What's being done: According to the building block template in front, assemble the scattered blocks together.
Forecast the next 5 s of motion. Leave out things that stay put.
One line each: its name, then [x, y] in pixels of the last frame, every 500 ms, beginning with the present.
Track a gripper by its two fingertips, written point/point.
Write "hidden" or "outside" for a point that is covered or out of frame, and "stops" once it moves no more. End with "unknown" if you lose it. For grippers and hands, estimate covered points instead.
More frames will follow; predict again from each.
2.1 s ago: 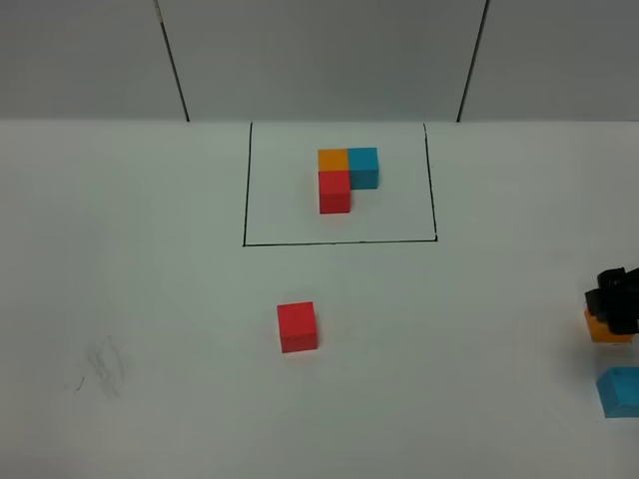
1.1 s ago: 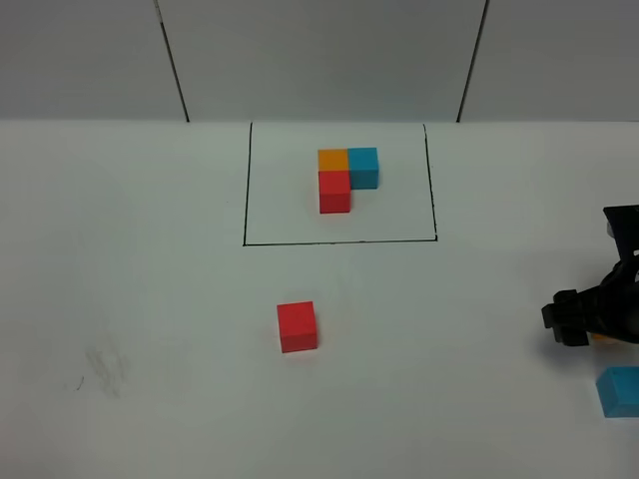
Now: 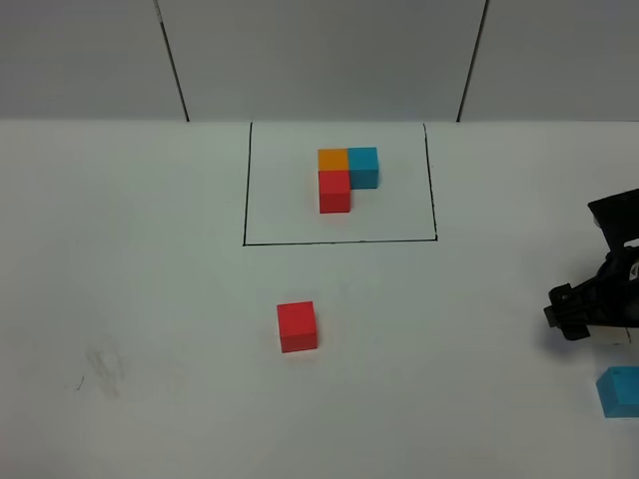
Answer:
orange cube: hidden [603, 299] hidden [597, 296] [595, 294] [598, 297] [623, 265] [604, 216] [565, 206] [532, 224] [501, 240]
black robot gripper: [596, 321]/[583, 291] [600, 318]/[586, 289] [604, 315]/[587, 290] [605, 311]/[587, 287] [603, 307]/[585, 285] [606, 310]/[588, 286] [629, 279]/[611, 257] [600, 227]/[606, 211] [551, 214]/[576, 198] [520, 234]/[541, 212] [493, 255]/[506, 226]

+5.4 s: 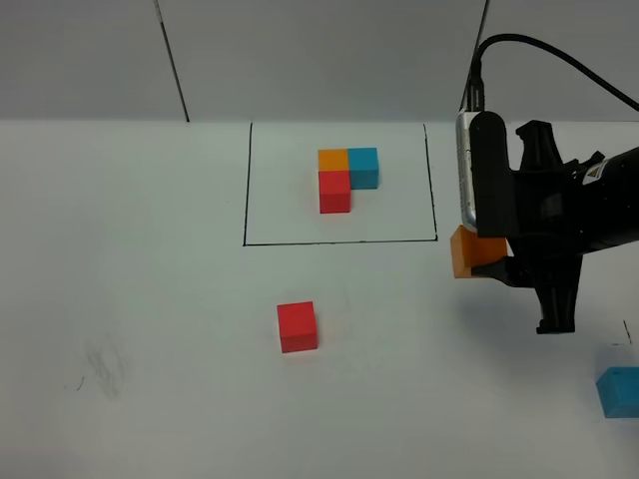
orange cube: [478, 251] [452, 232] [422, 205] [392, 190] [351, 204] [317, 223] [309, 240] hidden hidden [325, 244] [327, 248]
black robot gripper: [473, 270]/[481, 236] [449, 254]/[453, 216] [419, 227]/[423, 187] [389, 212]/[392, 172] [346, 222]/[353, 186] [307, 238]/[319, 206] [307, 257]/[308, 222] [327, 257]/[306, 224] [336, 256]/[307, 226] [342, 257]/[308, 230] [345, 260]/[309, 235]

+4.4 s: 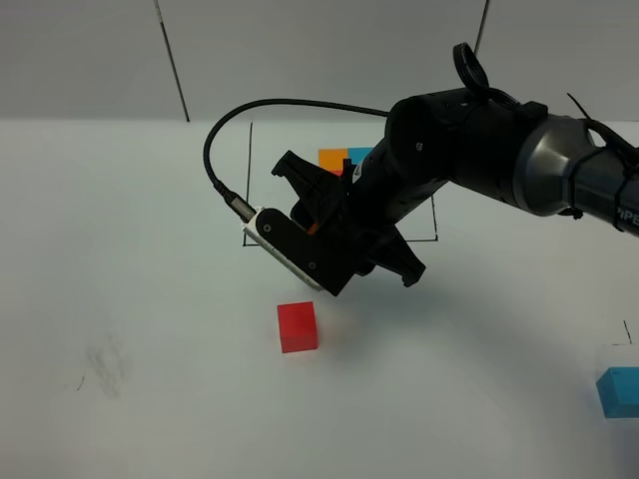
orange cube: [324, 242] [327, 247] [321, 247] [313, 245] hidden hidden hidden hidden hidden [297, 296] [299, 304]
black robot gripper: [341, 255]/[308, 229] [345, 260]/[309, 234] [340, 258]/[301, 235] [333, 254]/[291, 235] [318, 257]/[275, 242] [302, 266]/[259, 253] [298, 271]/[256, 259] [298, 279]/[256, 270] [300, 282]/[258, 273] [311, 294]/[270, 286] [318, 305]/[278, 297]

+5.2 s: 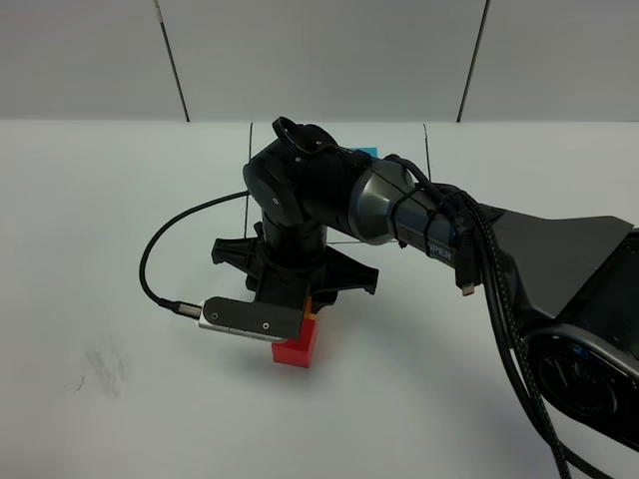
orange cube: [300, 307] [300, 309] [301, 311] [302, 315] [303, 317] stops
red cube: [295, 341] [295, 344] [295, 346] [295, 352] [296, 354] stops
black robot gripper: [319, 308]/[279, 300] [321, 310]/[280, 302] [322, 312]/[281, 304] [322, 318]/[281, 310] [323, 320]/[282, 312] [324, 323]/[283, 315] [325, 325]/[281, 316] [329, 318]/[266, 308] [332, 308]/[249, 296] [334, 287]/[292, 274] [347, 251]/[329, 234]

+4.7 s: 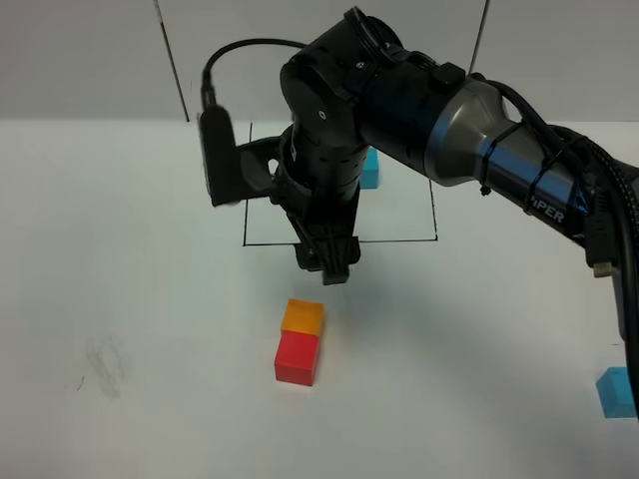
black robot gripper: [334, 277]/[312, 264] [358, 230]/[342, 211] [397, 190]/[386, 166] [494, 196]/[480, 166] [604, 285]/[586, 236] [620, 369]/[601, 322] [615, 385]/[597, 338] [602, 395]/[586, 346] [603, 404]/[588, 356] [595, 407]/[580, 363] [603, 408]/[589, 366]

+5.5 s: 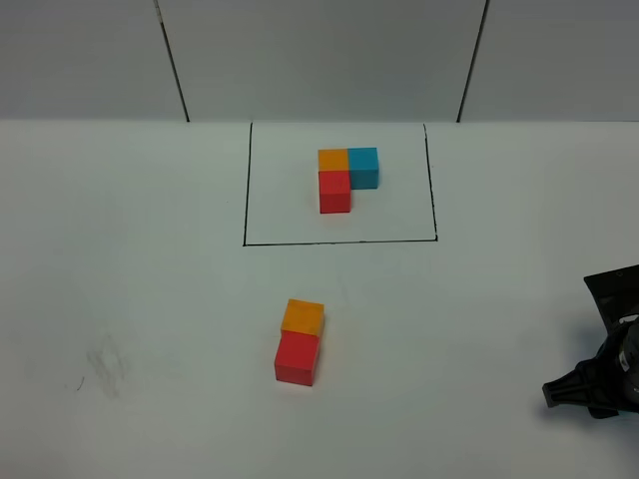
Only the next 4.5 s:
blue cube: hidden hidden hidden hidden [592, 284] [550, 310] [491, 293] [415, 258] [388, 274] [368, 298]
black robot gripper: [612, 408]/[599, 369] [612, 405]/[599, 366] [612, 401]/[597, 362] [617, 328]/[598, 293] [596, 305]/[590, 271] [546, 337]/[559, 292] [488, 319]/[499, 275] [413, 281]/[421, 241] [386, 296]/[392, 257] [366, 318]/[369, 281]

